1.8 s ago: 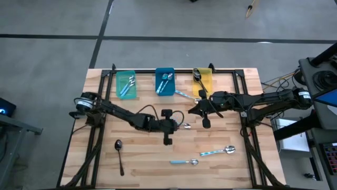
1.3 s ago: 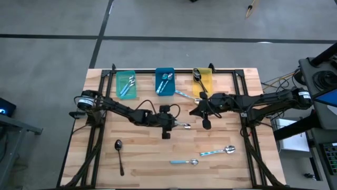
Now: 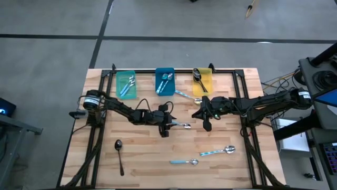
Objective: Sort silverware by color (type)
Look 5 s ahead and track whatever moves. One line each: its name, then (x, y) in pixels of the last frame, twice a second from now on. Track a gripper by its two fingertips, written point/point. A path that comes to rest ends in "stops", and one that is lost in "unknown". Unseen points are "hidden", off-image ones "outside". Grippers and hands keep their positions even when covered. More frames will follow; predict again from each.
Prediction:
small spoon with light blue handle: (180, 123) (179, 124) (178, 124) (175, 123) (173, 122) (173, 122) (173, 122) (173, 121) (172, 120) stops
robot's left gripper: (177, 119)/(177, 124) (175, 122)/(175, 127) (174, 124)/(174, 126) (171, 125)/(171, 126) (169, 119)/(169, 119) (172, 121)/(172, 122) (173, 120)/(174, 124) (172, 122)/(172, 124) (172, 120)/(172, 120) (161, 119)/(161, 119) (159, 117)/(159, 117)
robot's right gripper: (192, 116)/(192, 116) (191, 116)/(191, 116) (190, 115)/(190, 115) (189, 114)/(189, 114) (188, 112)/(188, 112) (188, 111)/(188, 111) (188, 110)/(188, 110) (189, 111)/(189, 111) (189, 111)/(189, 111) (187, 108)/(187, 108) (180, 109)/(180, 109)

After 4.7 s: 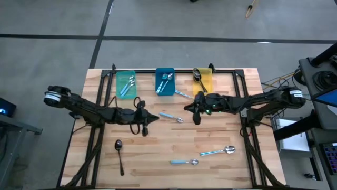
small spoon with light blue handle: (172, 117) (172, 117) (172, 117) (172, 117) (171, 117) (171, 121) (169, 124) (167, 123) (165, 121) (161, 118) (158, 113)
robot's left gripper: (159, 118)/(159, 118) (158, 117)/(158, 117) (159, 117)/(159, 117) (159, 117)/(159, 117) (158, 115)/(158, 115) (161, 116)/(162, 120) (167, 122)/(167, 127) (170, 123)/(170, 126) (169, 125)/(169, 125) (165, 121)/(165, 122) (160, 116)/(160, 116)
robot's right gripper: (184, 108)/(184, 108) (183, 111)/(183, 111) (178, 119)/(179, 114) (177, 122)/(178, 116) (178, 119)/(178, 119) (176, 124)/(176, 124) (174, 126)/(174, 126) (174, 129)/(174, 129) (169, 124)/(170, 122) (161, 98)/(161, 93) (170, 98)/(169, 93)

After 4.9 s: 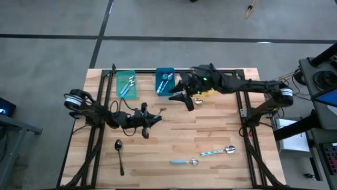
small spoon with light blue handle: (158, 114) (154, 110) (155, 109) (155, 109) (156, 108) (161, 103) (165, 98) (164, 98) stops
robot's left gripper: (162, 118)/(162, 118) (159, 112)/(159, 113) (159, 110)/(160, 111) (159, 111)/(160, 111) (160, 109)/(160, 111) (158, 104)/(162, 111) (157, 98)/(162, 105) (162, 93)/(167, 99) (167, 96)/(169, 98) stops
robot's right gripper: (169, 97)/(169, 92) (168, 103)/(167, 97) (158, 107)/(157, 101) (157, 104)/(157, 103) (157, 103)/(157, 103) (160, 100)/(160, 100) (166, 91)/(166, 91) (165, 91)/(165, 91) (164, 92)/(164, 92) (164, 92)/(164, 92) (164, 93)/(166, 89)

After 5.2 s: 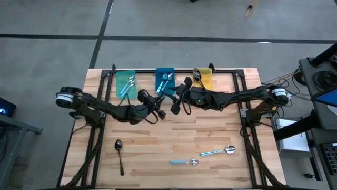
small spoon with light blue handle: (162, 96) (139, 80) (126, 87) stops
robot's left gripper: (164, 96)/(164, 96) (141, 82)/(141, 83) (125, 83)/(126, 83) (126, 87)/(127, 88) (126, 85)/(127, 85) (125, 85)/(125, 85) (126, 84)/(126, 84) (125, 84)/(126, 84) (125, 84)/(126, 85) (128, 80)/(131, 82) (132, 103)/(135, 105)
robot's right gripper: (166, 93)/(168, 88) (178, 90)/(181, 85) (187, 97)/(188, 92) (186, 88)/(188, 84) (187, 75)/(188, 72) (189, 71)/(191, 68) (189, 71)/(191, 68) (190, 71)/(191, 68) (190, 72)/(191, 68) (189, 73)/(190, 70) (182, 90)/(183, 87)

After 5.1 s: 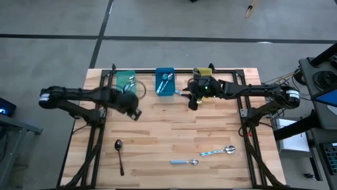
black spoon: (120, 155) (120, 155) (120, 155) hidden hidden hidden (134, 148) (159, 131) (166, 127) (160, 132) (158, 136)
robot's left gripper: (131, 109)/(134, 111) (124, 140)/(127, 142) (121, 154)/(126, 156) (117, 154)/(123, 156) (116, 152)/(122, 153) (119, 153)/(120, 153) (136, 149)/(136, 149) (164, 129)/(164, 129) (165, 130)/(165, 130) (160, 137)/(160, 137) (159, 141)/(159, 141)
robot's right gripper: (182, 94)/(182, 90) (182, 109)/(183, 106) (183, 120)/(183, 117) (183, 120)/(183, 116) (184, 120)/(184, 116) (185, 121)/(185, 117) (185, 121)/(185, 117) (186, 121)/(186, 117) (177, 120)/(176, 116) (169, 126)/(168, 122) (170, 136)/(166, 128)

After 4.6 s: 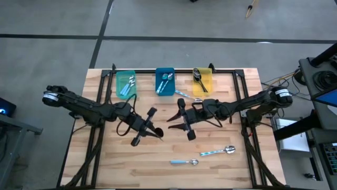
black spoon: (159, 134) (158, 137) (159, 136) (160, 135) (161, 134) (163, 128) (168, 114) (176, 104) (179, 100) (180, 98) (181, 97)
robot's left gripper: (160, 137)/(160, 138) (159, 141)/(159, 141) (160, 139)/(160, 139) (161, 137)/(161, 137) (163, 134)/(163, 134) (166, 125)/(165, 130) (162, 109)/(163, 116) (164, 105)/(166, 111) (171, 102)/(175, 107) (173, 98)/(178, 102) (174, 98)/(175, 100)
robot's right gripper: (168, 126)/(167, 122) (168, 137)/(164, 128) (160, 141)/(155, 132) (159, 141)/(155, 135) (157, 139)/(157, 138) (159, 133)/(159, 133) (163, 118)/(163, 117) (172, 100)/(172, 100) (176, 96)/(176, 95) (177, 93)/(177, 93) (177, 93)/(177, 93)

